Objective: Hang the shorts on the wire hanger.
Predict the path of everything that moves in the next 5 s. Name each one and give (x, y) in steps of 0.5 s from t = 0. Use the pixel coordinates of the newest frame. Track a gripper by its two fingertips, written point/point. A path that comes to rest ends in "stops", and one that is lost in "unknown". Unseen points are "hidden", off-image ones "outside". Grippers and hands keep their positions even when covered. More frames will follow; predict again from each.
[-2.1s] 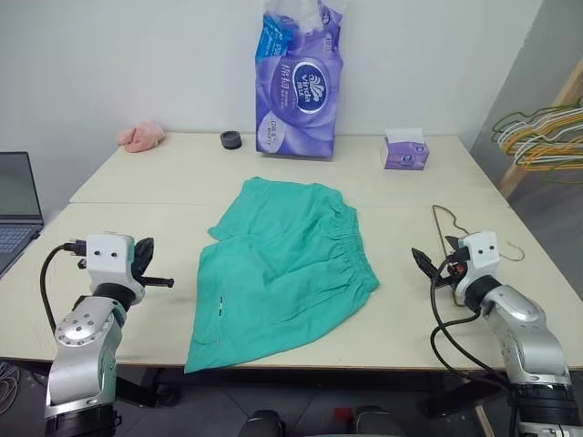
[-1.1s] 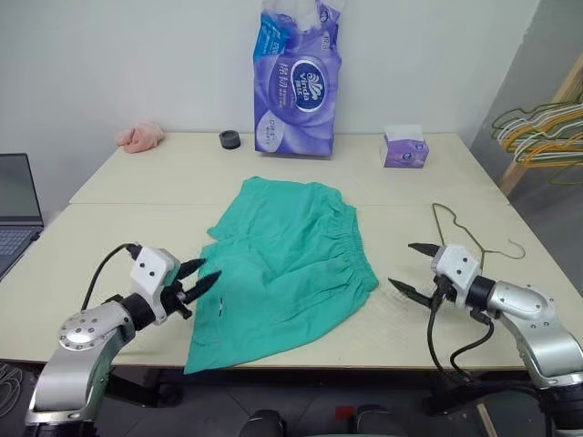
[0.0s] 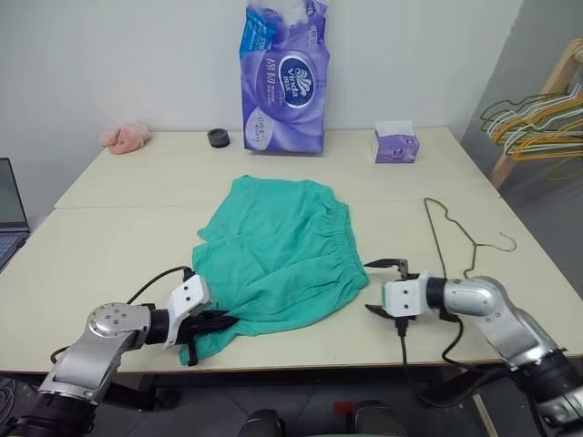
green shorts: (271, 263) (274, 267) (287, 284) (304, 306) (311, 304) (304, 307) (303, 308) stops
olive green wire hanger: (457, 246) (455, 246) (455, 245) (453, 244) (454, 245) (450, 242) (451, 241) (451, 240) (448, 245) (431, 233) (398, 227)
left gripper: (232, 313)/(240, 320) (234, 315)/(243, 323) (244, 334)/(254, 347) (260, 353)/(268, 376) (278, 302)/(282, 348) (286, 244)/(294, 287) (284, 246)/(293, 288) (283, 247)/(291, 288) (283, 247)/(291, 288) (254, 224)/(271, 253) (244, 223)/(263, 243)
right gripper: (363, 265)/(365, 305) (355, 277)/(358, 296) (378, 307)/(381, 313) (410, 329)/(414, 340) (444, 281)/(445, 308) (458, 251)/(439, 259) (465, 248)/(445, 254) (469, 246)/(451, 251) (464, 249)/(456, 252) (449, 229)/(444, 232) (421, 214)/(418, 218)

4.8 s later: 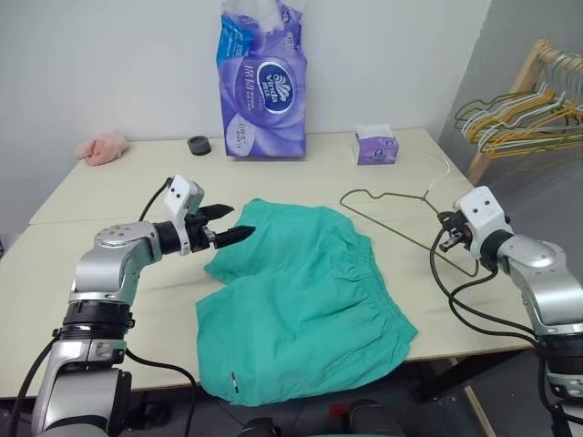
olive green wire hanger: (418, 222) (367, 235) (326, 246) (327, 252) (322, 257) (332, 267) (343, 278) (346, 277) (347, 276) (399, 256) (435, 271)
left gripper: (234, 208)/(256, 228) (258, 244)/(273, 267) (278, 274)/(285, 295) (278, 286)/(282, 292) (270, 290)/(273, 295) (275, 292)/(278, 298) (281, 294)/(283, 301) (284, 294)/(286, 301) (286, 292)/(288, 300) (245, 235)/(255, 249) (244, 233)/(255, 249)
right gripper: (441, 212)/(437, 216) (391, 217)/(389, 221) (352, 220)/(351, 225) (352, 230)/(351, 235) (403, 225)/(399, 260) (407, 248)/(406, 287) (412, 271)/(414, 314) (394, 275)/(394, 310) (389, 291)/(388, 302) (425, 304)/(422, 309) (458, 332)/(455, 337)

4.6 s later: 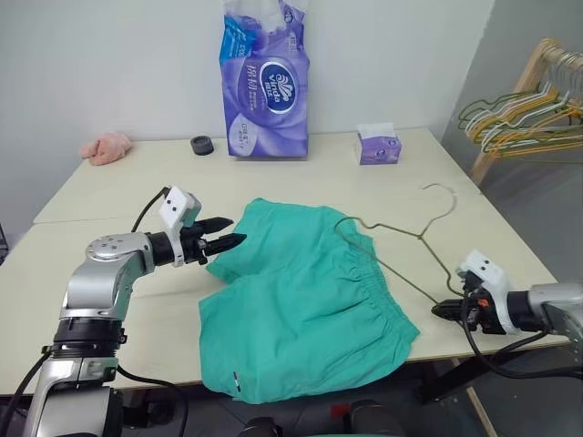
green shorts: (302, 309) (302, 309) (302, 309) (302, 309) (302, 309) (300, 308) (297, 307) (296, 305) (291, 303) (283, 297) (274, 305)
olive green wire hanger: (412, 251) (441, 276) (471, 301) (473, 314) (467, 314) (463, 314) (439, 303) (415, 284) (388, 260) (373, 237) (330, 239)
left gripper: (234, 221)/(247, 236) (247, 236)/(257, 253) (260, 251)/(267, 270) (268, 260)/(273, 280) (271, 263)/(277, 283) (271, 259)/(277, 279) (267, 249)/(274, 268) (263, 239)/(272, 257) (261, 230)/(271, 248) (250, 208)/(267, 227) (231, 185)/(248, 217)
right gripper: (434, 307)/(431, 311) (464, 339)/(461, 343) (494, 371)/(492, 375) (498, 388)/(496, 393) (493, 387)/(490, 392) (488, 388)/(485, 393) (460, 373)/(458, 377) (427, 346)/(425, 350) (393, 315)/(390, 320) (372, 288)/(369, 291) (365, 277)/(363, 280)

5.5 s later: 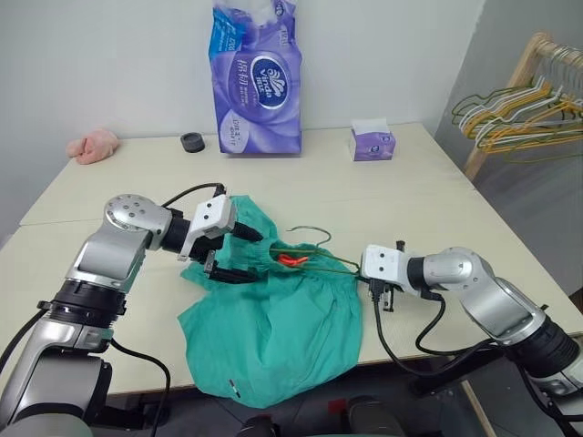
green shorts: (269, 314) (268, 315) (268, 315) (266, 312) (266, 310) (261, 312) (293, 312) (300, 311) (305, 310) (313, 310) (313, 310)
olive green wire hanger: (311, 256) (303, 258) (298, 257) (301, 244) (302, 236) (302, 223) (304, 240) (300, 251) (301, 259) (316, 260) (319, 262)
left gripper: (263, 238)/(259, 279) (259, 253)/(261, 275) (257, 266)/(264, 271) (257, 253)/(264, 257) (255, 245)/(261, 249) (256, 237)/(262, 239) (251, 254)/(258, 259) (245, 260)/(252, 264) (244, 260)/(251, 264) (260, 259)/(266, 263) (263, 262)/(270, 266)
right gripper: (357, 272)/(356, 277) (354, 272)/(353, 276) (354, 267)/(354, 276) (369, 276)/(358, 299) (366, 288)/(349, 308) (340, 293)/(331, 297) (373, 274)/(371, 278) (386, 276)/(383, 280) (394, 276)/(392, 280) (372, 271)/(370, 275) (394, 265)/(383, 296)

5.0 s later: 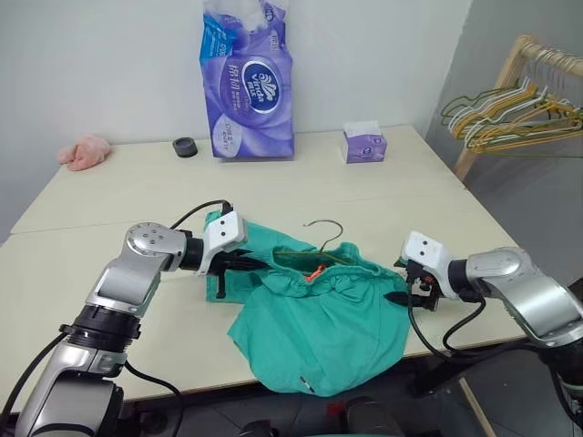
green shorts: (313, 310) (317, 311) (321, 311) (323, 310) (329, 311) (339, 313) (356, 321) (374, 315) (453, 283) (533, 250) (559, 265)
olive green wire hanger: (319, 262) (324, 260) (329, 258) (332, 257) (337, 263) (346, 267) (359, 273) (401, 259) hidden hidden hidden
left gripper: (263, 262)/(270, 266) (255, 255)/(261, 262) (247, 249)/(252, 258) (244, 249)/(248, 260) (253, 246)/(256, 256) (252, 246)/(256, 252) (259, 245)/(262, 249) (302, 229)/(308, 251) (376, 229)/(379, 259) (451, 229)/(449, 266) (490, 220)/(489, 260)
right gripper: (394, 265)/(383, 296) (386, 273)/(379, 294) (379, 281)/(374, 293) (373, 289)/(370, 292) (380, 293)/(376, 297) (391, 296)/(387, 300) (407, 304)/(404, 308) (431, 309)/(426, 312) outside outside outside

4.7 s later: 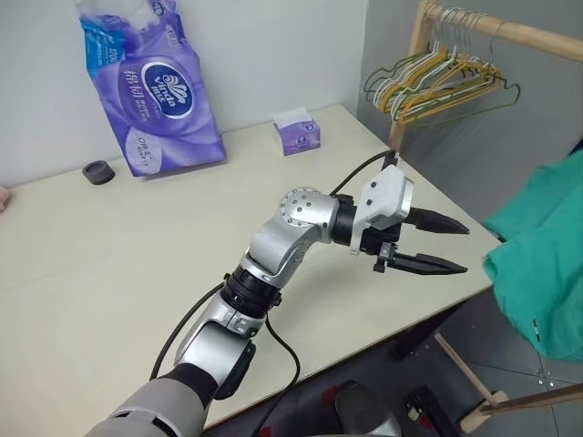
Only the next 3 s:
green shorts: (558, 253) (560, 273) (563, 292) (563, 305) (553, 295) (547, 292) (554, 299)
left gripper: (470, 231)/(468, 269) (503, 213)/(503, 253) (536, 194)/(537, 237) (562, 179)/(564, 224) (552, 178)/(554, 221) (439, 174)/(445, 197) (249, 187)/(256, 181)

